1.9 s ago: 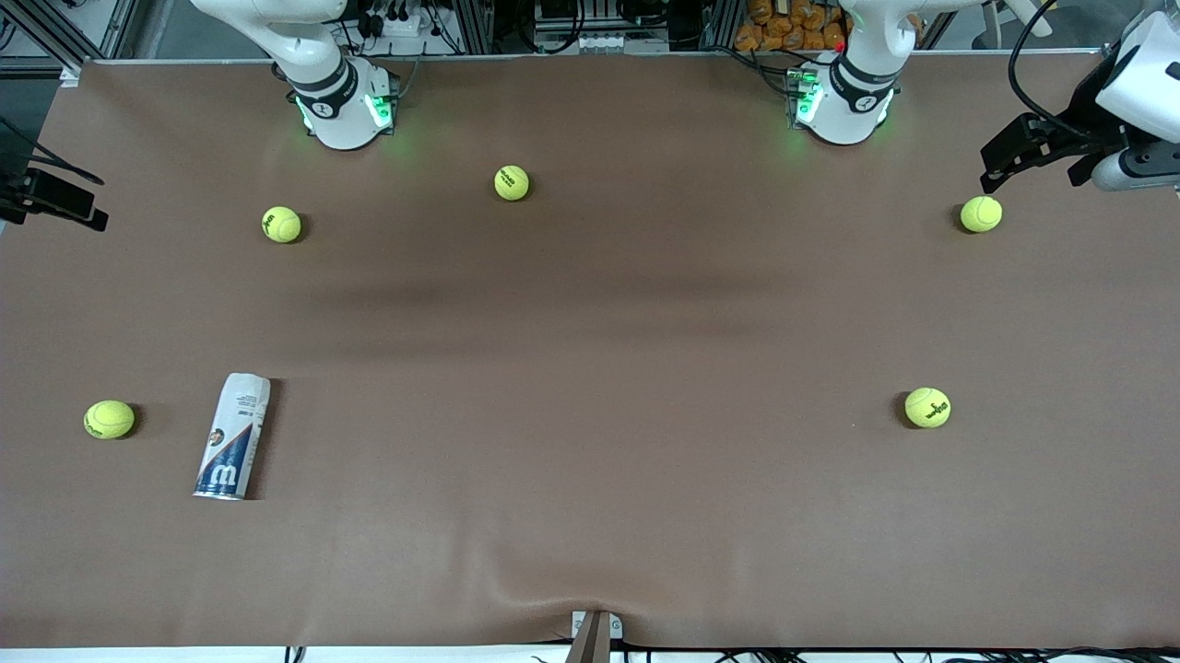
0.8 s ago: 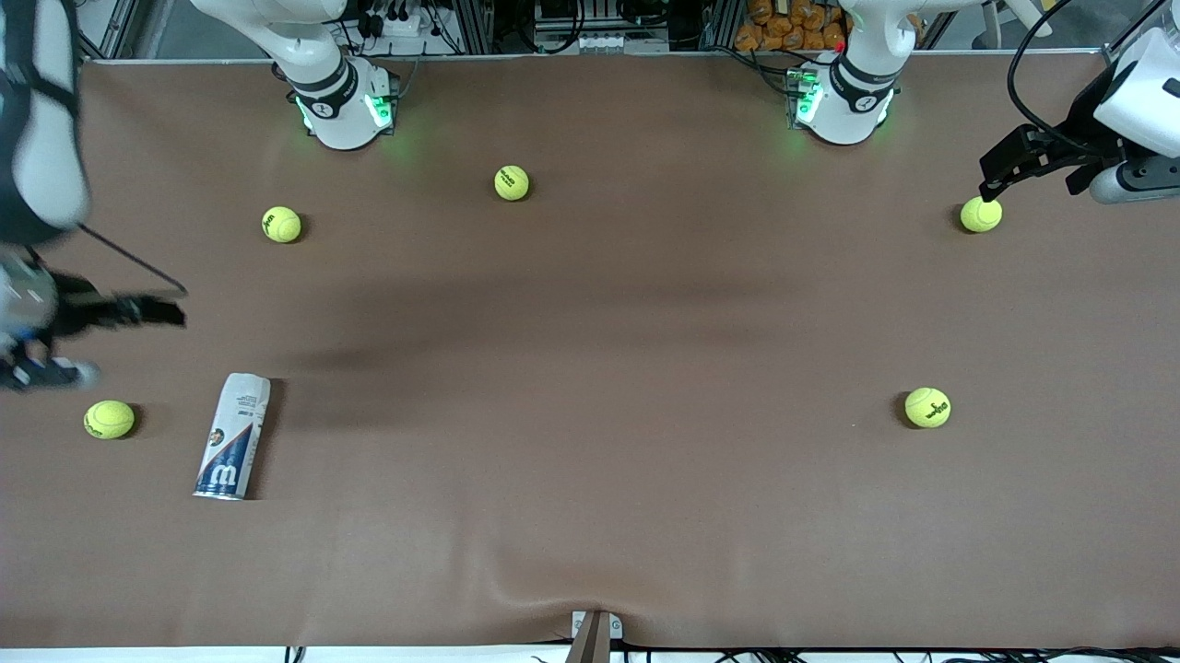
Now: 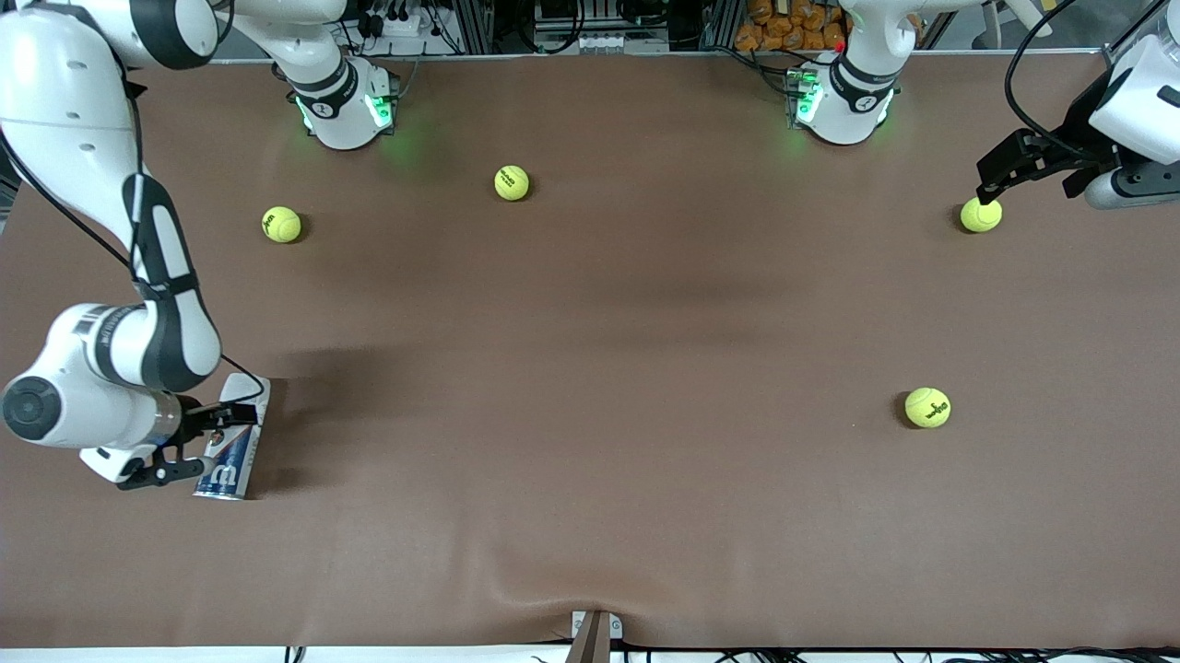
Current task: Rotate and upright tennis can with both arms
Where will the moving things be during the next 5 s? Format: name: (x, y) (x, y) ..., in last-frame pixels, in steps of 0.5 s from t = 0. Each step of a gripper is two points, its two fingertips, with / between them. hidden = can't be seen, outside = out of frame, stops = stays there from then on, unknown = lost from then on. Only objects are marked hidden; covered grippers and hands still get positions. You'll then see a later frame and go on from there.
white and blue tennis can: (232, 436) (233, 437) (242, 438) (404, 421) (565, 396) (605, 360) (607, 371) (607, 360) (607, 344) (607, 332) (607, 331)
robot's left gripper: (983, 199)/(1062, 191) (975, 202)/(1054, 195) (974, 203)/(1052, 196) (973, 203)/(1052, 196) (974, 203)/(1052, 196) (937, 229)/(1007, 225) (846, 280)/(896, 277) (784, 319)/(822, 309) (710, 324)/(739, 309) (687, 326)/(705, 316) (665, 325)/(675, 325)
robot's right gripper: (199, 429)/(250, 419) (214, 429)/(261, 419) (223, 435)/(257, 423) (320, 460)/(343, 436) (530, 412)/(539, 370) (602, 380)/(600, 346) (598, 396)/(598, 352) (594, 372)/(598, 323) (512, 385)/(533, 334) (345, 420)/(391, 378) (191, 354)/(249, 319)

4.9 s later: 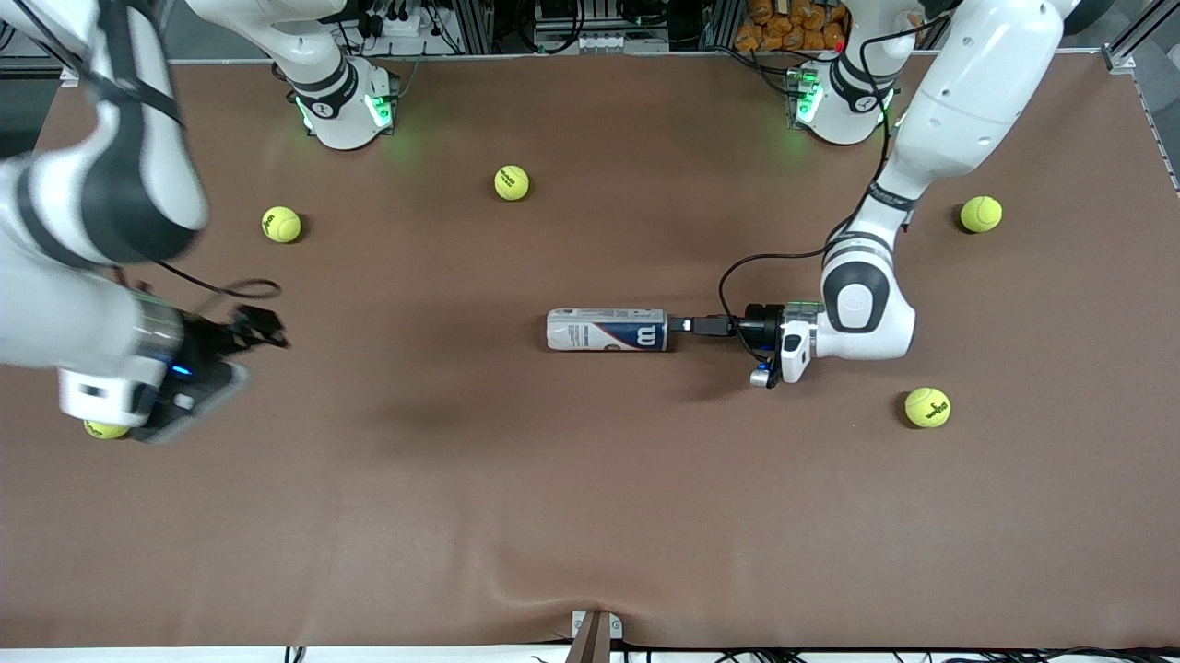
white and blue tennis can: (607, 330) (606, 336) (602, 345) (581, 349) (567, 347) (574, 332) (596, 333) (617, 335) (627, 335) (633, 334) (638, 333)
robot's left gripper: (670, 324)/(682, 323) (657, 331)/(664, 333) (647, 339)/(647, 339) (642, 364)/(642, 364) (613, 342)/(614, 342) (614, 332)/(616, 331) (621, 327)/(623, 326) (620, 318)/(623, 318) (617, 304)/(620, 305) (606, 301)/(616, 304) (585, 296)/(633, 311)
robot's right gripper: (225, 379)/(280, 340) (95, 274)/(165, 252) (46, 213)/(121, 208) (44, 212)/(119, 215) (37, 211)/(112, 214) (38, 211)/(113, 214) (29, 208)/(106, 211) (3, 204)/(80, 210) stops

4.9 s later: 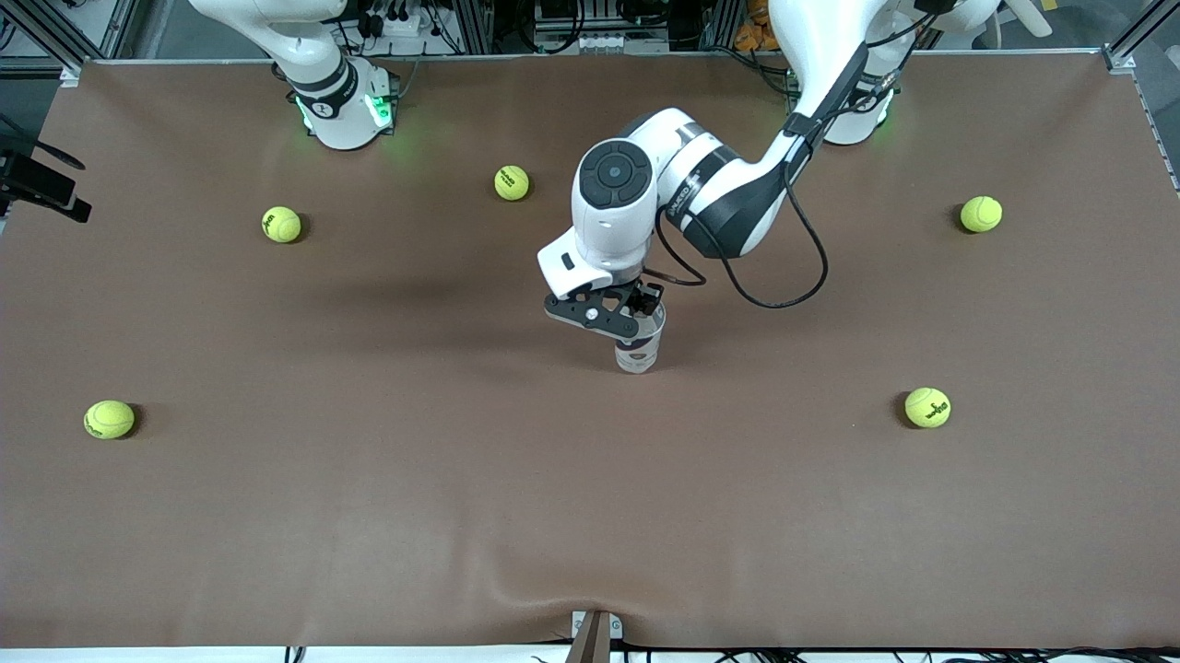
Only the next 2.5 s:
robot's left gripper: (590, 297)/(629, 310) (625, 301)/(690, 316) (814, 295)/(891, 291) (919, 264)/(998, 249) (994, 247)/(1073, 230) (1001, 242)/(1073, 225)

